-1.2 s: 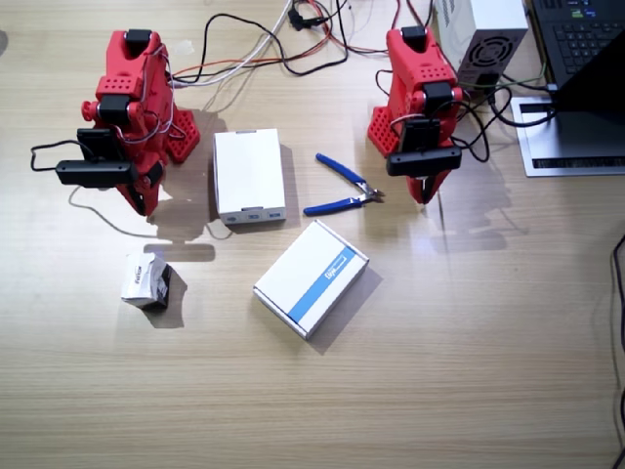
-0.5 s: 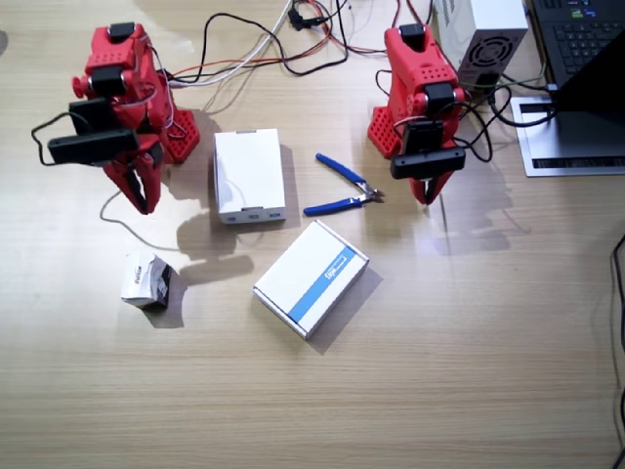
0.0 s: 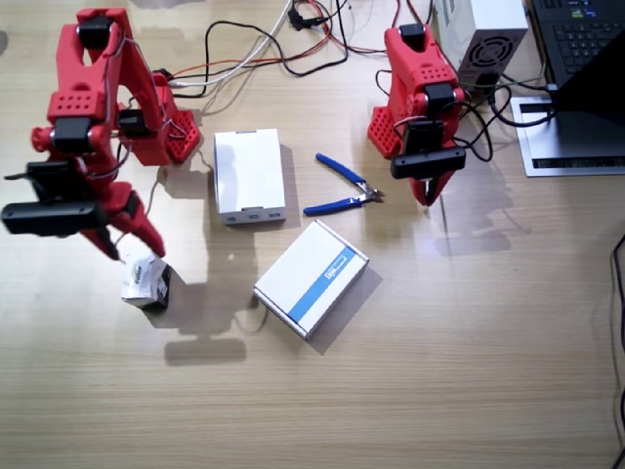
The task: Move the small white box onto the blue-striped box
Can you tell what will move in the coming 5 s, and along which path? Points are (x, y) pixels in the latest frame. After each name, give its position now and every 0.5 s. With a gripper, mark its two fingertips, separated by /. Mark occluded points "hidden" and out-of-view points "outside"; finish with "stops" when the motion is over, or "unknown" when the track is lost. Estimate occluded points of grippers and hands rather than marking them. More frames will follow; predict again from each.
small white box: (146, 280) (146, 280) (146, 280) (158, 256) (194, 222) (237, 183) (247, 162) (256, 165) stops
robot's left gripper: (430, 208)/(430, 208) (430, 210)/(430, 210) (430, 210)/(430, 210) (430, 210)/(430, 210) (430, 210)/(430, 210) (430, 210)/(430, 210) (419, 210)/(419, 210) (423, 205)/(404, 207) (381, 180)/(349, 167) (311, 136)/(257, 136) (285, 152)/(235, 175)
robot's right gripper: (120, 263)/(158, 262) (113, 272)/(150, 271) (143, 278)/(173, 277) (142, 268)/(162, 269) (211, 219)/(232, 213) (227, 191)/(247, 183) (235, 164)/(254, 156) (240, 174)/(266, 165) (205, 175)/(240, 168) (132, 220)/(162, 227) (149, 222)/(149, 222)

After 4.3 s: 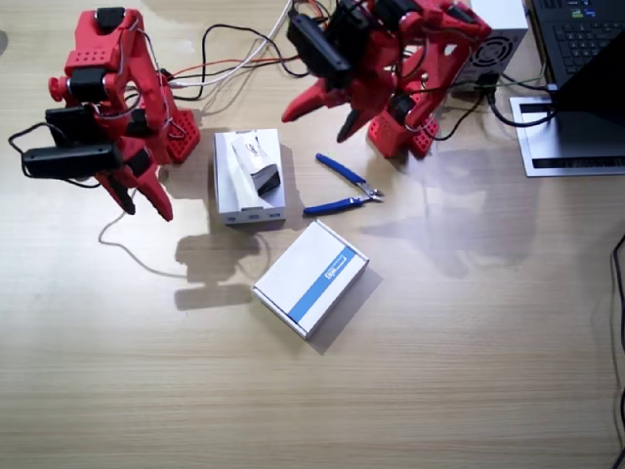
small white box: (256, 164) (256, 164) (256, 164) (274, 182) (296, 204) (295, 202) (308, 216) (319, 241) stops
robot's left gripper: (336, 145)/(288, 136) (291, 146)/(240, 164) (271, 166)/(222, 189) (274, 174)/(245, 189) (310, 208)/(284, 226) (311, 208)/(288, 221) (321, 211)/(299, 224) (334, 236)/(313, 250) (345, 236)/(316, 255) (407, 207)/(407, 207) (425, 207)/(425, 207)
robot's right gripper: (136, 216)/(168, 223) (142, 225)/(143, 225) (154, 220)/(154, 220) (154, 219)/(155, 219) stops

